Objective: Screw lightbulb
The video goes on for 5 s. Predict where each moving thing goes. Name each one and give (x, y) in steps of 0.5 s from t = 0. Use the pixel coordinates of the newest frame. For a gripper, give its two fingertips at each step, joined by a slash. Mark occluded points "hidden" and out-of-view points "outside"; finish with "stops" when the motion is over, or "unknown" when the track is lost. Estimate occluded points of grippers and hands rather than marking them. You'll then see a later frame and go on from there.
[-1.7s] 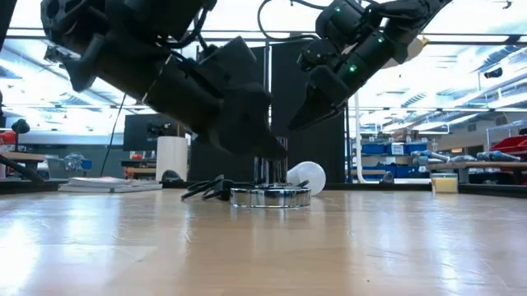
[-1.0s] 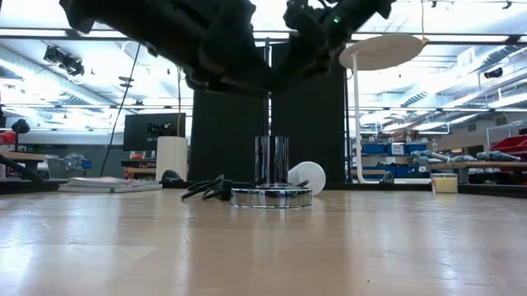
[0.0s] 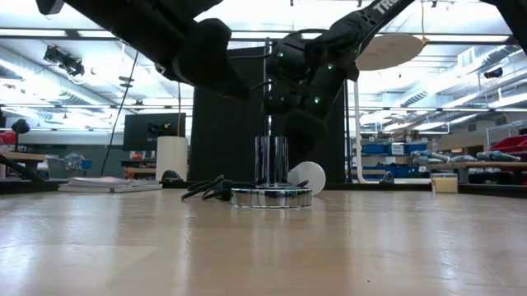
white light bulb: (306, 178) (318, 179) (333, 179) (360, 177) (401, 177) stops
robot's left gripper: (233, 97)/(251, 101) (233, 97)/(251, 102) (233, 97)/(251, 101) (234, 97)/(252, 101) (236, 98)/(253, 101) (237, 97)/(255, 99) (239, 96)/(257, 97) (240, 91)/(257, 93) (209, 34)/(212, 27) (160, 33)/(153, 22) (133, 36)/(133, 35)
robot's right gripper: (279, 174)/(280, 172) (295, 187)/(295, 183) (311, 184)/(310, 181) (341, 182)/(339, 181) (383, 192)/(381, 191) (377, 192)/(376, 189) (379, 182)/(377, 180) (361, 105)/(360, 114) (394, 55)/(384, 73) (395, 56)/(381, 72) (405, 84)/(391, 95)

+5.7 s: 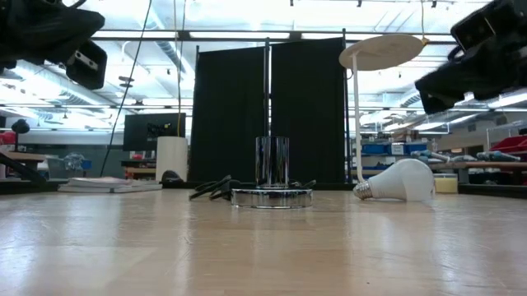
robot's left gripper: (105, 28)/(105, 28) (110, 36)/(109, 36) (110, 36)/(109, 35) (107, 44)/(107, 43) (100, 93)/(99, 92) (108, 65)/(107, 64) (130, 73)/(129, 73) (144, 87)/(143, 86) (147, 95)/(147, 94) (147, 96)/(147, 95) (147, 91)/(147, 91)
robot's right gripper: (422, 76)/(413, 81) (430, 67)/(428, 68) (425, 67)/(423, 69) (425, 70)/(423, 71) (433, 97)/(430, 98) (441, 110)/(439, 111) (428, 67)/(426, 69) (416, 74)/(415, 75) stops

